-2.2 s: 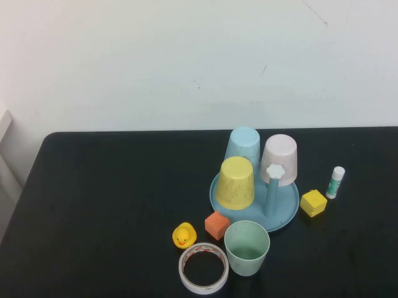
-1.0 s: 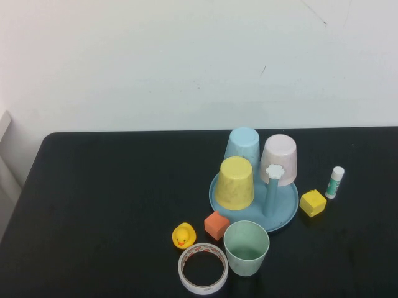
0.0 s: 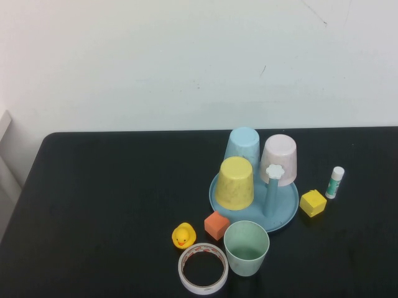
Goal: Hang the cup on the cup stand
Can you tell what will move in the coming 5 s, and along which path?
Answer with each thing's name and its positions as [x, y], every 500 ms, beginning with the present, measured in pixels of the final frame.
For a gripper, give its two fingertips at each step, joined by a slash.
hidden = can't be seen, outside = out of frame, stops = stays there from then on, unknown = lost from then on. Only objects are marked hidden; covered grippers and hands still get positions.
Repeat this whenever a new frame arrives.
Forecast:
robot's left gripper: outside outside outside outside [9, 276]/[9, 276] [35, 261]/[35, 261] [51, 251]/[51, 251] [166, 231]/[167, 232] [219, 224]/[248, 247] [232, 234]/[261, 248] [241, 256]/[247, 258]

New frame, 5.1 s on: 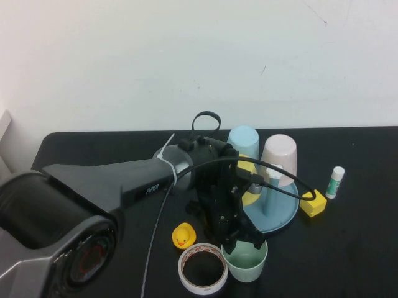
light green cup: [244, 255] [234, 237] [233, 218] [236, 147] [275, 171] [285, 180] [279, 173] [271, 165] [263, 157] [258, 153] [254, 152]
robot's left gripper: [243, 257]/[245, 258] [233, 238]/[233, 238] [222, 204]/[223, 205] [214, 120]/[214, 120] [264, 149]/[265, 150] [270, 154]/[270, 155] [267, 151]/[267, 152] [256, 140]/[256, 141] [248, 134]/[248, 134] [238, 127]/[239, 128] [238, 127]/[238, 128]
robot's right gripper: outside outside outside outside outside [388, 184]/[378, 226] [338, 134]/[338, 177] [303, 119]/[310, 162] [253, 110]/[267, 152] [246, 111]/[260, 147] [246, 111]/[260, 146]

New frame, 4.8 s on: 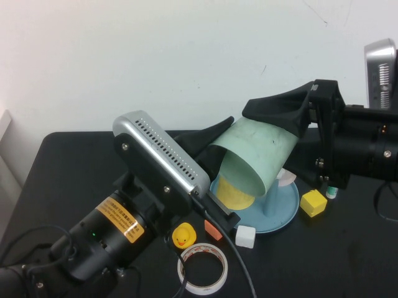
light green cup: [255, 152] [254, 153] [275, 149] [296, 145] [292, 143] [280, 146] [280, 156] [278, 165] [277, 175] [274, 187] [274, 187]
robot's left gripper: [238, 127]/[238, 128] [230, 121]/[250, 139] [199, 143]/[226, 169] [144, 242]/[145, 243] [139, 255]/[139, 255] [129, 268]/[130, 268] [128, 266]/[128, 266] [125, 269]/[125, 269] [100, 288]/[100, 289] outside outside
robot's right gripper: [246, 110]/[260, 146] [246, 110]/[261, 146] [255, 107]/[280, 122] [280, 118]/[314, 94] [264, 140]/[294, 121] [254, 145]/[282, 129] [257, 155]/[284, 139] [252, 155]/[280, 139] [250, 154]/[281, 137] [257, 137]/[276, 127] [281, 123]/[281, 123]

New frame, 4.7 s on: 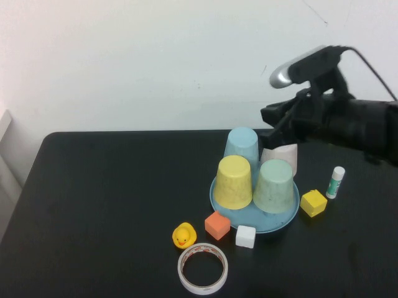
robot's right gripper: [264, 114]/[267, 113] [312, 137]/[312, 137] outside outside outside outside outside outside stops

